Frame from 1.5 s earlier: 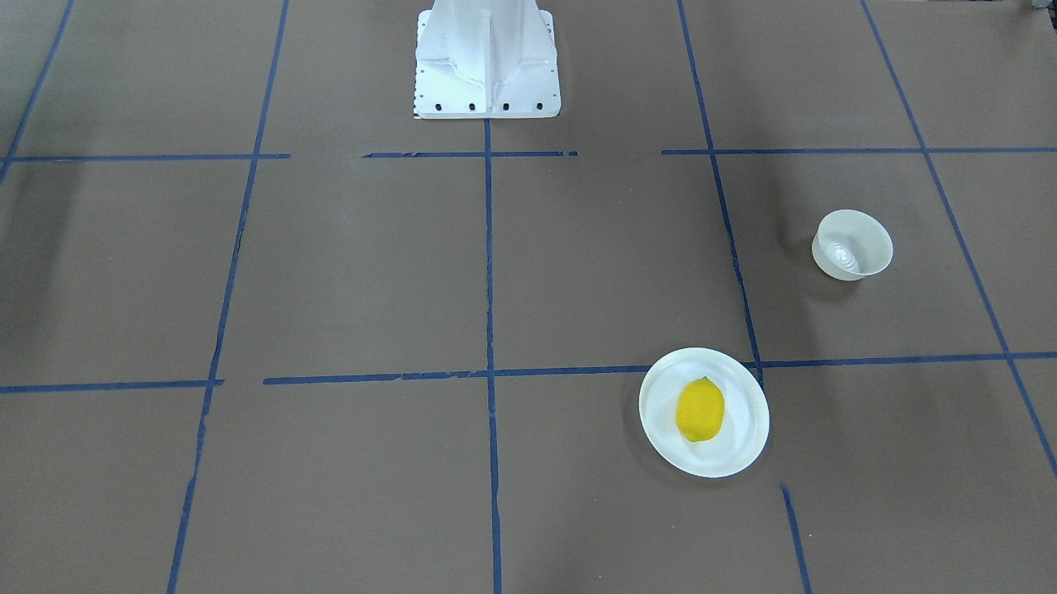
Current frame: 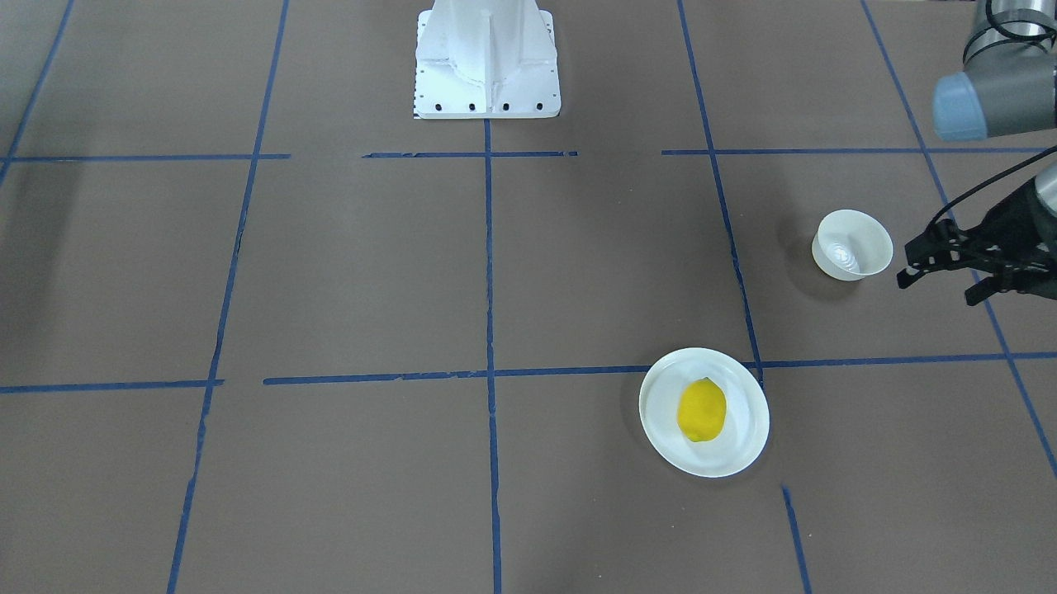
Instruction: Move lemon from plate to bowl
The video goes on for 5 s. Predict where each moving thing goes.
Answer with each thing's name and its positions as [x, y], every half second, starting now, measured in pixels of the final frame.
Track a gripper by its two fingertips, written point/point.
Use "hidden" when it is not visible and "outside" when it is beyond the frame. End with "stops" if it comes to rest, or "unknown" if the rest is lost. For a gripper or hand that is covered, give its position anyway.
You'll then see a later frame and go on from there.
yellow lemon: [700, 409] [700, 409] [700, 409] [700, 409] [700, 409] [700, 409] [700, 409] [708, 412] [739, 380] [786, 335] [837, 291]
robot's left gripper: [961, 299]/[898, 283] [814, 309]/[756, 304] [766, 352]/[706, 353] [746, 381]/[685, 383] [738, 398]/[678, 400] [730, 408]/[672, 411] [726, 409]/[668, 410] [718, 411]/[678, 411] [750, 391]/[708, 391] [809, 296]/[765, 296] [868, 260]/[826, 263]

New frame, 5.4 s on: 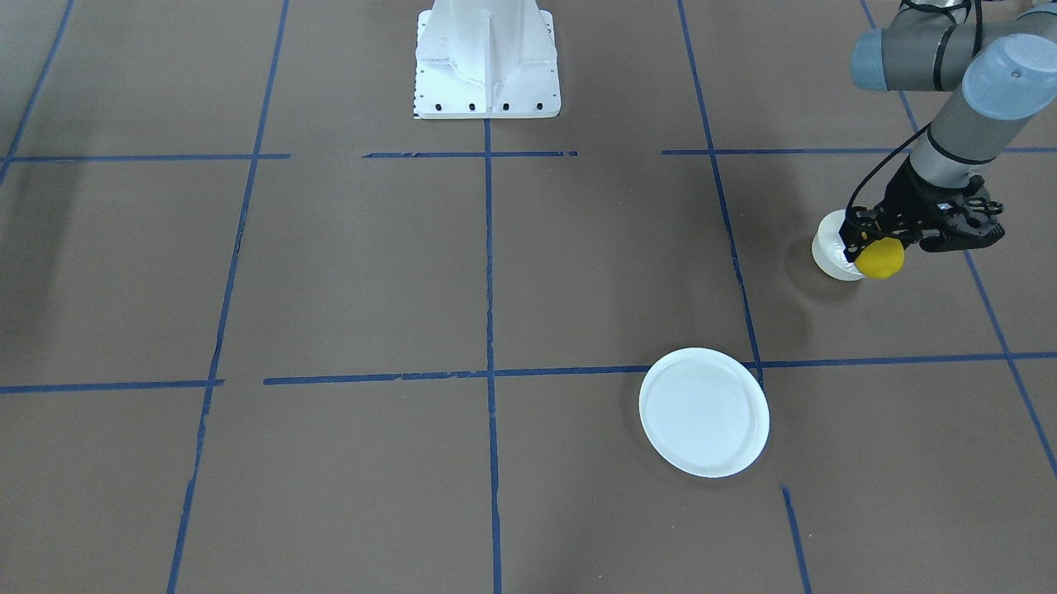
yellow lemon: [880, 254] [879, 250] [878, 247] [871, 245] [856, 246] stops
robot's left gripper: [888, 253]/[849, 257] [898, 247]/[860, 250] [887, 244]/[850, 247] [890, 242]/[843, 244] [881, 235]/[828, 235] [897, 249]/[840, 241] [1021, 281]/[949, 268] outside/[1048, 249] outside outside outside

